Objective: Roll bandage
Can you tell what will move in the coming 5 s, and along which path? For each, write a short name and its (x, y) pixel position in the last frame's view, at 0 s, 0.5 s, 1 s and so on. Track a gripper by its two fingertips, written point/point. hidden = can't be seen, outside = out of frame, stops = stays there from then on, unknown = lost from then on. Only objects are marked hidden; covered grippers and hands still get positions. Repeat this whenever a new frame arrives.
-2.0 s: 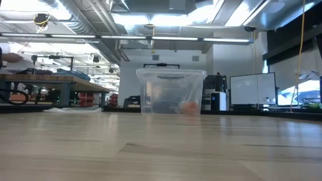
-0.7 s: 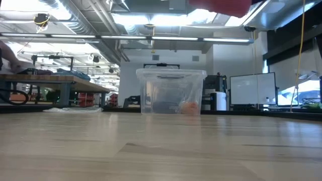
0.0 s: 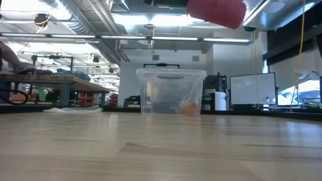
pink bandage roll: (216, 11) (216, 12) (216, 10) (216, 10) (216, 13) (216, 12) (216, 12) (214, 14) (212, 17) (238, 74) (233, 108)
robot's left gripper: (197, 5)/(197, 5) (197, 6)/(197, 6) (196, 4)/(197, 4) (197, 1)/(197, 1) (197, 3)/(197, 2) (196, 3)/(197, 3) (197, 2)/(197, 2) (197, 2)/(197, 2) (194, 15)/(194, 14) (218, 70)/(219, 70) (212, 107)/(213, 108)
robot's right gripper: outside outside outside (205, 9)/(204, 11) (204, 6)/(202, 11) (212, 9)/(207, 13) outside outside/(209, 4) outside/(218, 3) (241, 44)/(237, 44) (241, 51)/(237, 51)

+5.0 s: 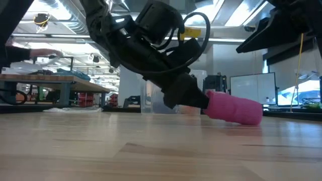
pink bandage roll: (233, 108) (217, 105) (201, 102) (205, 100) (206, 106) (205, 109) (204, 112) stops
clear plastic zip bag: (73, 110) (73, 110) (73, 110) (73, 110) (73, 110) (73, 110) (73, 110) (75, 110) (82, 110) (87, 111) (87, 111)
robot's left gripper: (212, 107)/(213, 108) (194, 104)/(195, 107) (182, 95)/(182, 97) (188, 90)/(189, 92) (185, 97)/(186, 98) (167, 85)/(168, 87) (97, 89)/(99, 93) (89, 114)/(93, 115) (97, 117)/(101, 117) (109, 107)/(112, 107) (97, 112)/(99, 113)
robot's right gripper: (241, 51)/(237, 51) (244, 53)/(238, 53) (243, 53)/(238, 53) (221, 68)/(217, 66) (202, 99)/(198, 95) (208, 109)/(203, 103) (210, 109)/(206, 106) (213, 112)/(208, 109) (213, 112)/(208, 109) stops

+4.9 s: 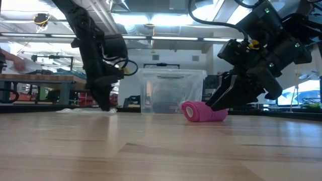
clear plastic zip bag: (87, 111) (87, 111) (85, 110) (85, 111) (89, 113) (89, 113) (91, 113) (103, 110) (124, 91) (141, 70) (159, 49)
robot's left gripper: (103, 111)/(106, 112) (96, 115)/(97, 117) (94, 118)/(94, 118) (113, 75)/(113, 75) (126, 73)/(126, 73) (76, 97)/(76, 98) (75, 116)/(74, 118) (78, 124)/(78, 125) (106, 67)/(106, 67) (114, 23)/(114, 23) (123, 17)/(123, 17)
robot's right gripper: (211, 111)/(206, 108) (211, 111)/(206, 108) (215, 107)/(209, 105) (219, 41)/(210, 44) (207, 35)/(200, 36) (206, 59)/(199, 57) (204, 60)/(198, 57) (204, 60)/(198, 57) (212, 39)/(203, 35) (199, 17)/(193, 10) (177, 21)/(173, 9)

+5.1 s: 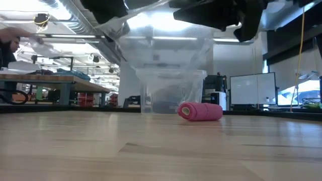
clear plastic zip bag: (162, 45) (179, 39) (203, 49) (205, 63) (194, 68) (191, 69) (186, 67) (187, 65) (188, 63) (185, 64) (176, 66)
robot's left gripper: (126, 15)/(126, 15) (138, 32)/(138, 31) (158, 38)/(159, 33) (170, 18)/(171, 10) (177, 34)/(178, 32) (185, 43)/(187, 46) (181, 38)/(185, 41) (170, 32)/(174, 38) (168, 33)/(173, 38) (172, 29)/(172, 30) (164, 39)/(164, 39)
robot's right gripper: (172, 18)/(168, 7) (179, 11)/(179, 11) (198, 20)/(198, 20) (193, 39)/(193, 39) (182, 43)/(182, 43) (182, 44)/(182, 44) (178, 38)/(178, 38) (179, 41)/(180, 41) (179, 40)/(179, 40) (185, 36)/(185, 36) (198, 38)/(196, 43)

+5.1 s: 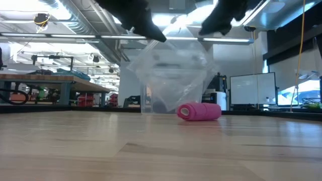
clear plastic zip bag: (174, 67) (176, 66) (175, 67) (177, 62) (178, 61) (179, 61) (179, 61) (179, 62) (186, 59) (193, 56) (190, 52)
robot's left gripper: (165, 40)/(165, 40) (168, 41)/(168, 41) (167, 42)/(167, 42) (169, 38)/(169, 38) (169, 37)/(169, 37) (170, 22)/(173, 18) (179, 15)/(181, 12) (179, 16)/(180, 14) (178, 17)/(179, 17) (178, 17)/(179, 17) (177, 20)/(178, 19)
robot's right gripper: (201, 27)/(199, 34) (185, 23)/(182, 28) (187, 14)/(184, 18) (179, 28)/(177, 29) (177, 27)/(177, 27) (179, 31)/(179, 31) (178, 29)/(178, 29) (177, 29)/(177, 29) (176, 26)/(176, 26) (177, 19)/(177, 19) (176, 8)/(176, 8)

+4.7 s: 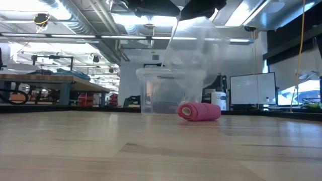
clear plastic zip bag: (194, 54) (187, 50) (186, 50) (186, 50) (188, 50) (191, 50) (195, 46) (199, 35) (201, 31) (204, 45) (204, 52)
robot's left gripper: (178, 17)/(179, 16) (177, 17)/(178, 17) (172, 6)/(174, 4) (177, 10)/(181, 5) (179, 6)/(183, 1) (180, 6)/(180, 5) (177, 14)/(177, 13) (169, 30)/(169, 30) (152, 53)/(153, 53) (159, 24)/(161, 21) (165, 30)/(167, 27)
robot's right gripper: (177, 17)/(177, 17) (179, 9)/(179, 9) (182, 15)/(182, 15) (179, 12)/(179, 12) (180, 12)/(180, 12) (180, 12)/(180, 12) (179, 9)/(179, 9) (180, 1)/(180, 1) outside (195, 9)/(195, 9) (189, 13)/(189, 13)

